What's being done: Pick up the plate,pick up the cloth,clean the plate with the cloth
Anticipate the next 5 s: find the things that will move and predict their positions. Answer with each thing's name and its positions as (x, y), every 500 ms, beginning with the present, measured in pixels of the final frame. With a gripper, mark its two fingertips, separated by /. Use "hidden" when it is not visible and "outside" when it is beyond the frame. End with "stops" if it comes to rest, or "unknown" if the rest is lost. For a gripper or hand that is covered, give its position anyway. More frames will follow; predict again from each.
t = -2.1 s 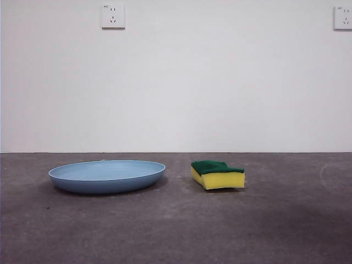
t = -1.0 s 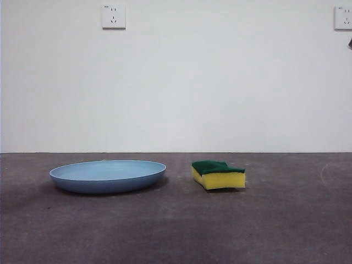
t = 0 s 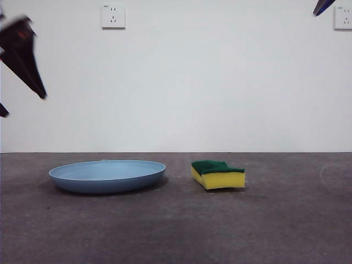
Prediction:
blue plate: (107, 177) (107, 177) (107, 177) (109, 175) (110, 154) (92, 74) (58, 21) (55, 23) (88, 74) (136, 127) (166, 120)
yellow and green sponge: (218, 175) (218, 175) (218, 175) (218, 175) (218, 175) (218, 175) (218, 175) (217, 176) (211, 121) (188, 73) (159, 118)
left gripper: (8, 116)/(45, 98) (40, 145)/(74, 135) (48, 171)/(76, 165) (56, 175)/(74, 172) (65, 147)/(69, 148) (58, 83)/(63, 85) outside outside outside (89, 109)/(94, 110) (115, 102)/(120, 102)
right gripper: (315, 15)/(351, 48) (315, 15)/(351, 48) (315, 15)/(351, 48) (312, 14)/(350, 48) (298, 24)/(337, 54) (250, 76)/(286, 89) (205, 141)/(235, 141) (211, 171)/(225, 170) (211, 114)/(217, 115) (188, 64)/(194, 66) (159, 109)/(166, 110)

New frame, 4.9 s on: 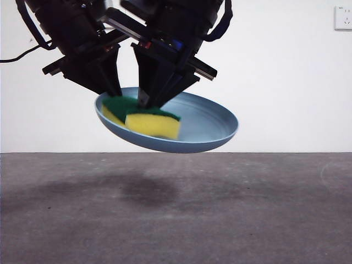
blue plate: (167, 120) (164, 120) (175, 113) (174, 116) (146, 140) (115, 172) (113, 179) stops
yellow and green sponge: (141, 118) (201, 117) (170, 105) (206, 106) (182, 56) (226, 18) (232, 79) (216, 166) (212, 171) (205, 170) (205, 170)
left gripper: (117, 101)/(122, 101) (112, 103)/(117, 104) (122, 100)/(127, 100) (121, 101)/(126, 101) (98, 124)/(103, 125) (71, 150)/(89, 149) (60, 93)/(96, 83) (43, 18)/(78, 1) (33, 13)/(63, 0) (34, 12)/(59, 1) outside
right gripper: (142, 108)/(149, 109) (201, 112)/(206, 112) (170, 101)/(177, 102) (207, 102)/(213, 102) (183, 52)/(188, 52) (226, 11)/(232, 12) (232, 74)/(238, 74) (211, 163)/(229, 162) (214, 115)/(250, 114) (234, 0)/(268, 3) outside

